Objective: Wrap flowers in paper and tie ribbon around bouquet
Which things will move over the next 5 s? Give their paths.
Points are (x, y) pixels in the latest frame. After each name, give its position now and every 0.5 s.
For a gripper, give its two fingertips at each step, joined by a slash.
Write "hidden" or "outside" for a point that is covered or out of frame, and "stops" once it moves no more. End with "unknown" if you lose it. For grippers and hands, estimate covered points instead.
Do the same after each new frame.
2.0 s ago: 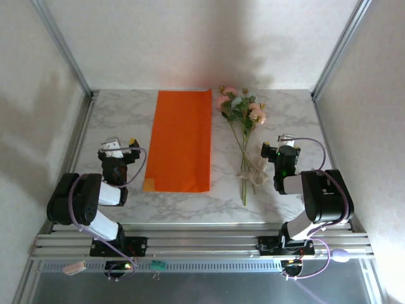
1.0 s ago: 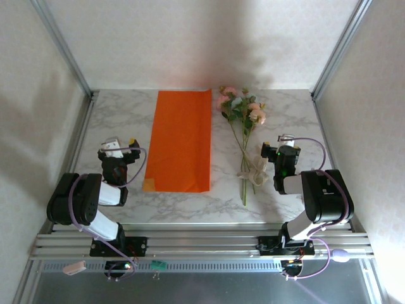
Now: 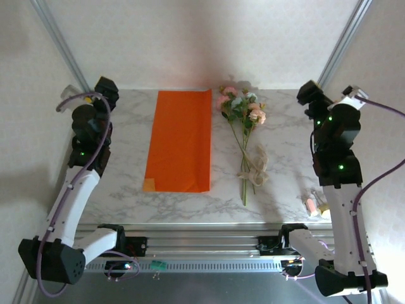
orange wrapping paper: (180, 141) (180, 141) (180, 141) (180, 141) (180, 141) (178, 143) (176, 145) (178, 147) (181, 149) (189, 146) (189, 144)
robot's left gripper: (89, 98)/(103, 80) (123, 154)/(135, 134) (119, 176)/(126, 162) (123, 184)/(129, 171) (126, 185)/(131, 174) (127, 183)/(131, 174) (130, 173)/(131, 170) (148, 166)/(148, 166) (172, 162)/(172, 162) (166, 164)/(166, 164) (151, 157)/(151, 157)
robot's right gripper: (311, 84)/(332, 102) (192, 151)/(212, 148) (154, 183)/(166, 179) (148, 184)/(155, 182) (150, 182)/(150, 182) (146, 175)/(146, 175) (154, 154)/(154, 154) (176, 153)/(176, 153) (216, 153)/(216, 153) (251, 157)/(251, 158) (253, 187)/(254, 187)

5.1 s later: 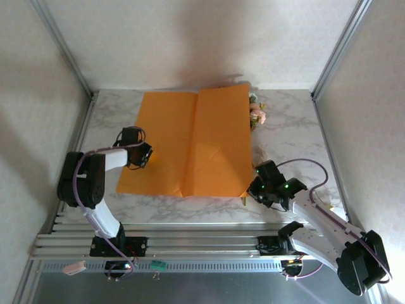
orange wrapping paper: (189, 143) (173, 139) (173, 141) (170, 142) (166, 143) (165, 144) (165, 144) (165, 144) (163, 144) stops
cream ribbon: (256, 168) (256, 168) (256, 169) (259, 168) (268, 167) (273, 165) stops
pale blue flower: (244, 139) (244, 139) (244, 139) (244, 139) (244, 139) (244, 139) (244, 139) (244, 139) (254, 140) stops
peach flower: (249, 144) (249, 144) (249, 144) (249, 144) (249, 144) (249, 144) (249, 144) (249, 144) (254, 147) stops
robot's left gripper: (149, 154)/(149, 154) (136, 142)/(136, 142) (183, 126)/(183, 126) (188, 156)/(188, 156) (172, 167)/(172, 167) (174, 160)/(174, 160) (162, 150)/(162, 150) (155, 159)/(155, 159) (145, 156)/(145, 156) (154, 144)/(154, 144) (154, 151)/(154, 151)
robot's right gripper: (250, 193)/(251, 194) (235, 188)/(242, 193) (250, 154)/(258, 158) (258, 165)/(273, 174) (268, 171)/(268, 171) (268, 147)/(281, 153) (234, 142)/(242, 143) (232, 140)/(238, 140) (237, 139)/(237, 139) (227, 130)/(240, 132) (199, 132)/(209, 135)

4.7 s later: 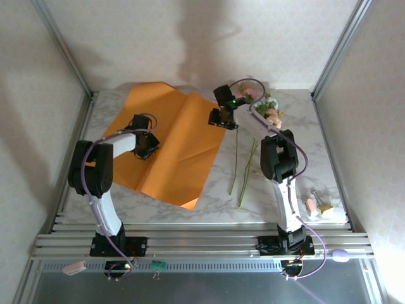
orange wrapping paper: (163, 145) (161, 146) (164, 146) (165, 151) (161, 152) (160, 152) (161, 153) (162, 153) (176, 154) (180, 156) (180, 160)
pink flower: (239, 135) (239, 135) (243, 137) (243, 137) (243, 137) (243, 137) (244, 136) (249, 126) (244, 114) (210, 120) (182, 118)
robot's left gripper: (155, 151)/(155, 151) (153, 151)/(153, 151) (151, 146)/(151, 146) (149, 152)/(149, 152) (142, 152)/(142, 152) (163, 151)/(163, 151) (168, 155)/(168, 155) (169, 155)/(169, 155) (187, 153)/(187, 153) (183, 148)/(183, 148) (167, 173)/(167, 173)
robot's right gripper: (213, 123)/(224, 125) (201, 133)/(210, 137) (208, 151)/(217, 156) (209, 153)/(217, 159) (220, 148)/(231, 153) (241, 136)/(250, 140) (240, 137)/(244, 139) (248, 129)/(249, 129) (247, 109)/(248, 109) (203, 122)/(204, 122) (178, 115)/(179, 115)

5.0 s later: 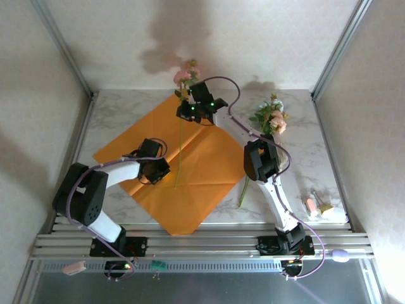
pink flower: (182, 118) (174, 125) (179, 128) (177, 131) (174, 134) (172, 137) stops
pale blue flower: (259, 141) (259, 141) (259, 141) (259, 141) (259, 141) (259, 141) (259, 141) (259, 141) (259, 141) (257, 140) (229, 124)
robot's left gripper: (167, 173)/(167, 173) (167, 175)/(167, 175) (167, 173)/(167, 173) (168, 174)/(168, 174) (167, 178)/(167, 178) (165, 178)/(165, 178) (166, 158)/(166, 158) (169, 153)/(169, 153) (169, 153)/(169, 153) (169, 152)/(169, 152) (158, 149)/(158, 149)
robot's right gripper: (178, 115)/(179, 115) (171, 125)/(172, 126) (176, 128)/(177, 128) (173, 133)/(174, 133) (171, 133)/(173, 133) (182, 131)/(190, 133) (254, 134)/(262, 138) (257, 144)/(265, 147) (255, 139)/(260, 141) (258, 139)/(259, 139) (238, 120)/(238, 120)

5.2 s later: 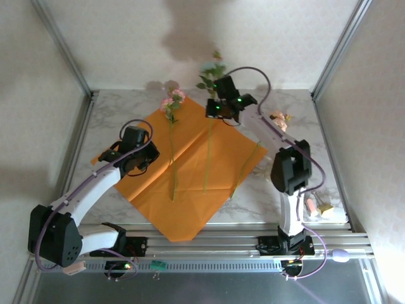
pale blue flower: (211, 115) (184, 120) (184, 125) (188, 134) (192, 136) (192, 136) (192, 136) (190, 132) (188, 129) (185, 125) (182, 129)
peach flower: (258, 148) (258, 148) (258, 148) (258, 148) (258, 148) (258, 148) (260, 148) (246, 138) (231, 129) (216, 120) (203, 125)
robot's left gripper: (155, 153)/(155, 153) (156, 159)/(156, 159) (157, 159)/(157, 159) (158, 157)/(158, 157) (178, 151)/(181, 149) (181, 152)/(188, 149) (184, 150)/(191, 149) (190, 143)/(196, 142) (193, 141)/(193, 141) (186, 129)/(186, 129) (182, 134)/(182, 134)
robot's right gripper: (210, 112)/(211, 112) (182, 118)/(183, 118) (182, 122)/(183, 123) (189, 123)/(197, 125) (253, 124)/(260, 128) (259, 143)/(266, 146) (263, 140)/(263, 141) (255, 127)/(255, 127) (245, 126)/(245, 126) (215, 113)/(215, 113) (195, 123)/(195, 123)

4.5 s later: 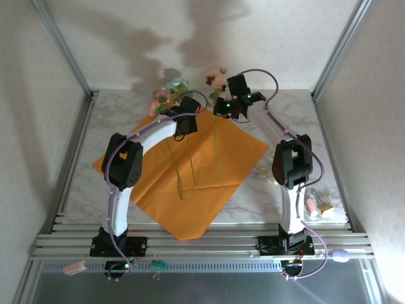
pale blue flower: (185, 125) (182, 129) (178, 132) stops
peach flower: (216, 120) (203, 125) (189, 130) (185, 133) (184, 137) stops
robot's left gripper: (186, 129)/(186, 129) (182, 134)/(182, 134) (178, 136)/(182, 135) (161, 140)/(163, 139) (162, 143)/(164, 142) (160, 157)/(164, 155) (161, 204)/(166, 199) (166, 232)/(172, 224) (180, 199)/(185, 194) (164, 177)/(169, 173) (164, 178)/(167, 177)
robot's right gripper: (215, 113)/(216, 113) (195, 123)/(196, 123) (188, 123)/(189, 123) (183, 125)/(183, 125) (182, 127)/(187, 130) (185, 120)/(193, 124) (199, 162)/(207, 163) (201, 189)/(209, 189) (209, 222)/(219, 223) (200, 224)/(207, 229) (200, 226)/(200, 226)

